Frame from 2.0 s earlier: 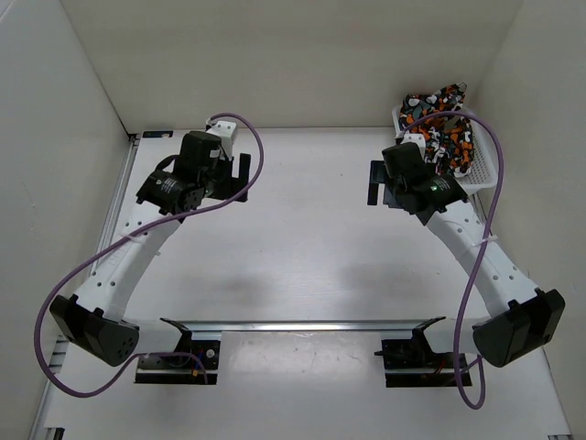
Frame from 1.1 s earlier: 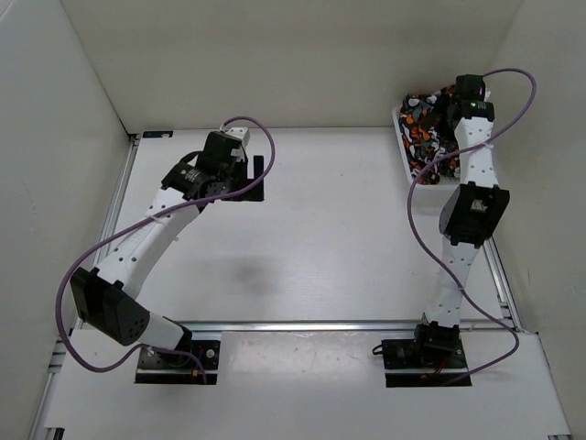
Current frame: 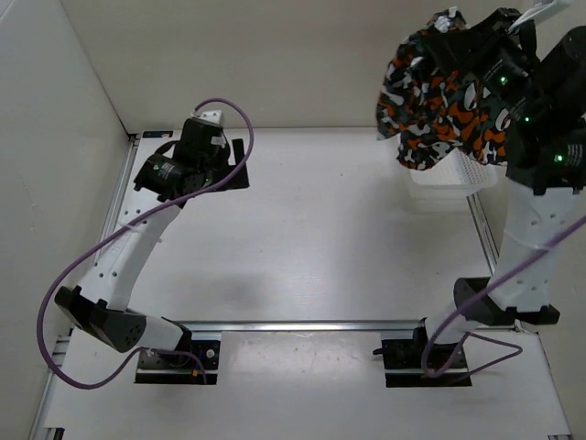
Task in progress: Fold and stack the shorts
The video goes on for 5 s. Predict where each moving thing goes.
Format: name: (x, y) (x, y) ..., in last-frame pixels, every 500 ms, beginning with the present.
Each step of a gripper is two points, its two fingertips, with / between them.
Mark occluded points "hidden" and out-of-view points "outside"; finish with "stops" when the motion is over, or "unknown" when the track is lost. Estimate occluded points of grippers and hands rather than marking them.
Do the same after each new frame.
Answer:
orange camouflage shorts: (443, 97) (318, 187) (278, 209) (278, 209) (278, 209) (277, 209) (268, 209) (224, 197) (154, 225) (217, 180) (265, 206)
robot's left gripper: (210, 182)/(244, 178) (138, 177)/(170, 157) (190, 234)/(209, 222) (201, 245)/(217, 231) (208, 226)/(208, 226) (207, 224)/(207, 224) (204, 220)/(204, 220) (166, 120)/(166, 120) (174, 150)/(174, 150) (261, 106)/(261, 106) (248, 234)/(248, 234)
robot's right gripper: (426, 36)/(426, 36) (313, 118)/(317, 117) (320, 178)/(344, 179) (298, 190)/(316, 195) (300, 198)/(314, 203) (291, 192)/(307, 199) (293, 188)/(293, 188) (306, 75)/(306, 75) (319, 129)/(319, 129) (342, 180)/(346, 182) (351, 187)/(371, 197)

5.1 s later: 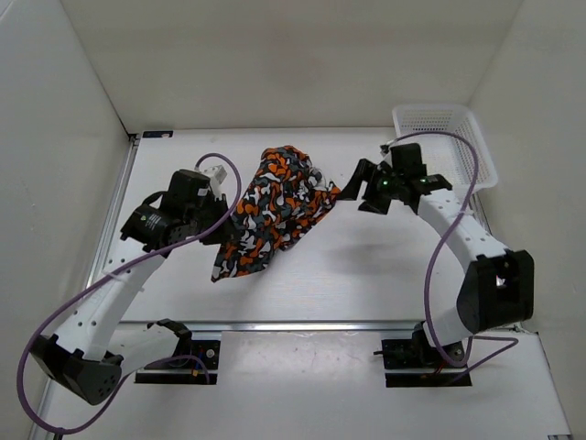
orange camouflage shorts: (273, 211) (271, 211) (268, 211) (267, 212) (271, 201) (309, 166) (311, 225) (314, 229) (313, 216) (286, 139) (249, 113)
robot's left gripper: (240, 236)/(240, 236) (238, 236)/(238, 236) (238, 236)/(238, 236) (238, 234)/(238, 234) (220, 199)/(220, 199) (245, 179)/(247, 179) (245, 263)/(250, 261) (228, 292)/(252, 277) (241, 261)/(241, 261) (186, 82)/(186, 82) (124, 71)/(124, 71)
robot's right gripper: (338, 197)/(358, 207) (306, 219)/(318, 234) (300, 202)/(306, 215) (302, 205)/(302, 205) (308, 134)/(308, 134) (366, 119)/(366, 119) (388, 263)/(388, 263) (391, 263)/(391, 263) (390, 256)/(390, 256) (372, 83)/(372, 83) (402, 79)/(402, 79)

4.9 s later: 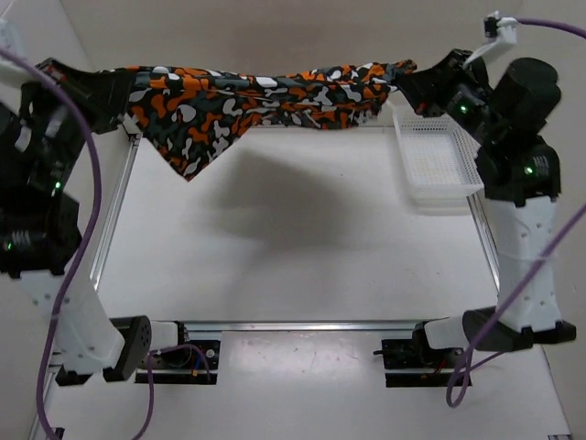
orange camouflage shorts: (247, 106) (266, 158) (285, 207) (283, 220) (283, 225) (297, 240) (307, 246) (306, 246) (306, 246) (305, 247) (292, 250)
robot's left gripper: (127, 69)/(127, 69) (99, 119)/(99, 119) (175, 106)/(175, 106) (190, 141)/(190, 141) (200, 158)/(200, 158) (245, 236)/(245, 236) (267, 285)/(268, 285) (276, 273)/(278, 273) (269, 292)/(300, 295) (287, 310)/(287, 310) (270, 288)/(270, 288)
robot's right gripper: (400, 77)/(400, 77) (452, 118)/(452, 118) (374, 132)/(374, 132) (338, 155)/(338, 155) (347, 161)/(347, 161) (377, 189)/(377, 189) (389, 208)/(389, 208) (384, 194)/(393, 197) (367, 219)/(392, 228) (365, 223)/(375, 227) (354, 242)/(354, 242)

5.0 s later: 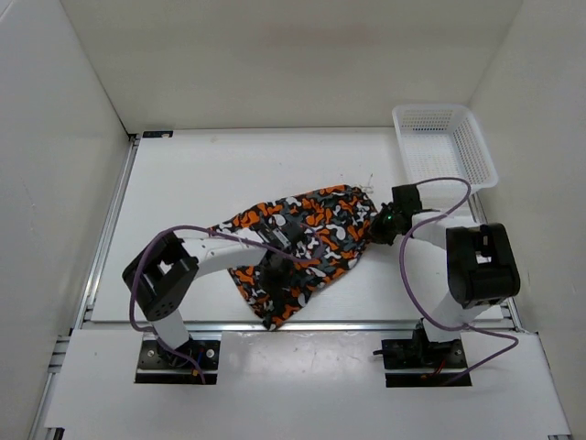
orange camouflage shorts: (297, 249) (248, 256) (249, 256) (257, 253) (300, 228) (315, 216) (302, 214) (288, 216) stops
robot's left gripper: (278, 297)/(278, 297) (223, 227)/(223, 227) (221, 265)/(221, 265) (221, 273)/(221, 273) (226, 234)/(226, 234) (235, 232)/(235, 232) (249, 224)/(249, 224) (248, 224)/(248, 224) (241, 225)/(243, 224) (212, 201)/(212, 201) (173, 188)/(199, 177)
robot's right gripper: (362, 238)/(362, 238) (330, 233)/(354, 248) (323, 215)/(348, 217) (329, 227)/(329, 227) (387, 217)/(387, 217) (395, 202)/(395, 202) (343, 178)/(343, 178) (275, 192)/(275, 192) (254, 204)/(271, 200) (288, 203)/(299, 200) (392, 199)/(427, 209)

